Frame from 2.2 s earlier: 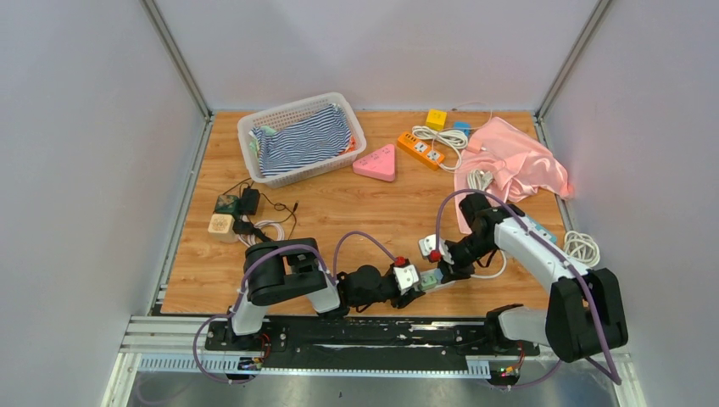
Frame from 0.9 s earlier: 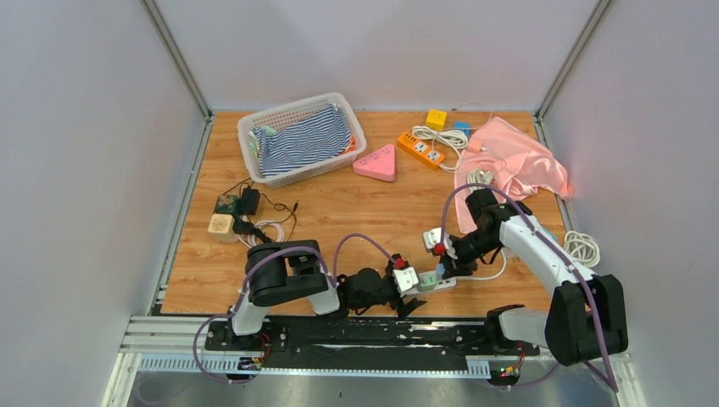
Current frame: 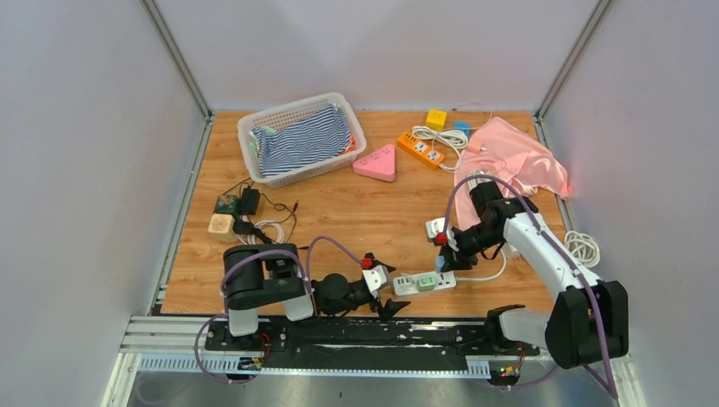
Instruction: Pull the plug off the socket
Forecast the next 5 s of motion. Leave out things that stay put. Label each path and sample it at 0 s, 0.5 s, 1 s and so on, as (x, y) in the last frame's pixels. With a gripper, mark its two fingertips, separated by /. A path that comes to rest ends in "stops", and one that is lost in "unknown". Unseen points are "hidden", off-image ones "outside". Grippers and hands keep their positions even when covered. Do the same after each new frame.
blue plug adapter: (440, 263) (438, 254) (435, 247) (432, 249) (429, 251) (428, 250) (428, 250) (428, 250) (428, 250) (426, 250) (422, 251)
robot's left gripper: (398, 270)/(411, 302) (378, 262)/(393, 293) (376, 255)/(384, 287) (400, 255)/(413, 299) (410, 250)/(428, 287) (421, 242)/(444, 274) (421, 239)/(443, 263) (421, 238)/(442, 259) (425, 241)/(438, 253) (425, 242)/(437, 253) (421, 245)/(432, 257)
robot's right gripper: (441, 270)/(439, 260) (438, 260)/(437, 250) (434, 252)/(434, 242) (429, 254)/(429, 245) (426, 253)/(425, 246) (425, 252)/(424, 245) (425, 251)/(424, 245) (425, 252)/(424, 245) (425, 251)/(424, 245) (424, 251)/(424, 245) (425, 258)/(423, 242)

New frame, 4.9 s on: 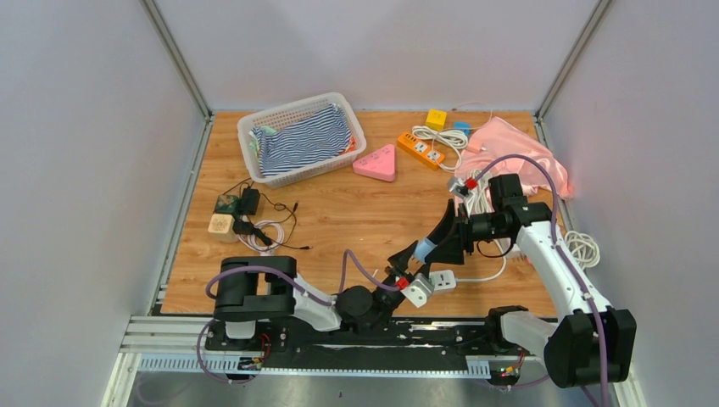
blue plug adapter: (425, 250) (411, 256) (392, 243) (374, 230) (364, 218) (367, 192) hidden hidden hidden hidden (362, 191)
robot's left gripper: (422, 243)/(434, 255) (409, 249)/(420, 261) (395, 245)/(406, 258) (367, 223)/(380, 233) (360, 216)/(372, 225) (363, 196)/(375, 203) (366, 174)/(377, 182) (364, 192)/(374, 200) (358, 190)/(367, 200) (358, 189)/(366, 198) (353, 184)/(365, 200)
robot's right gripper: (425, 257)/(423, 243) (425, 258)/(423, 242) (426, 259)/(424, 242) (426, 259)/(426, 241) (427, 255)/(431, 239) (431, 250)/(439, 234) stops

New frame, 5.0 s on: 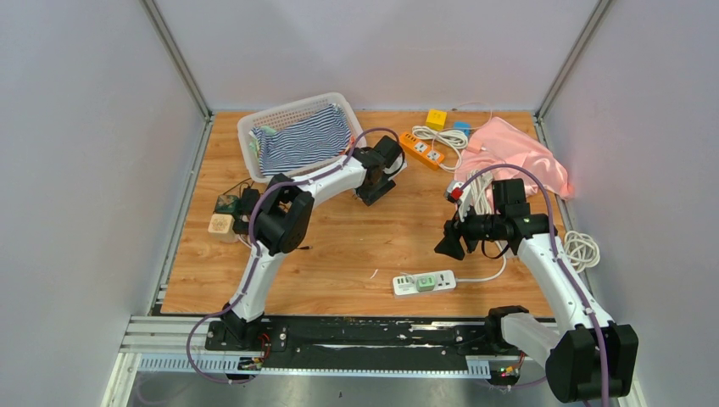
robot's left gripper: (353, 184)/(365, 200) (354, 180)/(369, 196) (357, 183)/(374, 198) (377, 202)/(390, 221) (375, 233)/(384, 261) (390, 260)/(395, 291) (396, 259)/(404, 289) (400, 261)/(408, 293) (405, 266)/(412, 296) stops
robot's right gripper: (435, 249)/(444, 233) (435, 249)/(444, 234) (435, 250)/(444, 234) (435, 252)/(442, 234) (434, 263)/(437, 242) (435, 270)/(435, 248) (435, 276)/(434, 253) stops

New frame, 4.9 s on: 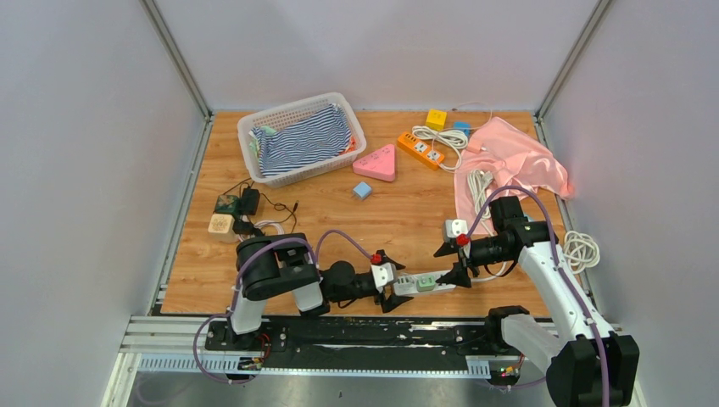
robot's left gripper: (407, 268)/(415, 297) (409, 269)/(417, 297) (411, 273)/(418, 300) (412, 276)/(418, 298) (417, 279)/(421, 296) stops
robot's right gripper: (436, 280)/(434, 256) (436, 281)/(434, 257) (436, 281)/(434, 257) (436, 283)/(434, 258) (437, 284)/(434, 259) (437, 291)/(433, 267) (435, 295)/(429, 273) (433, 293)/(428, 276) (431, 288)/(429, 279) stops

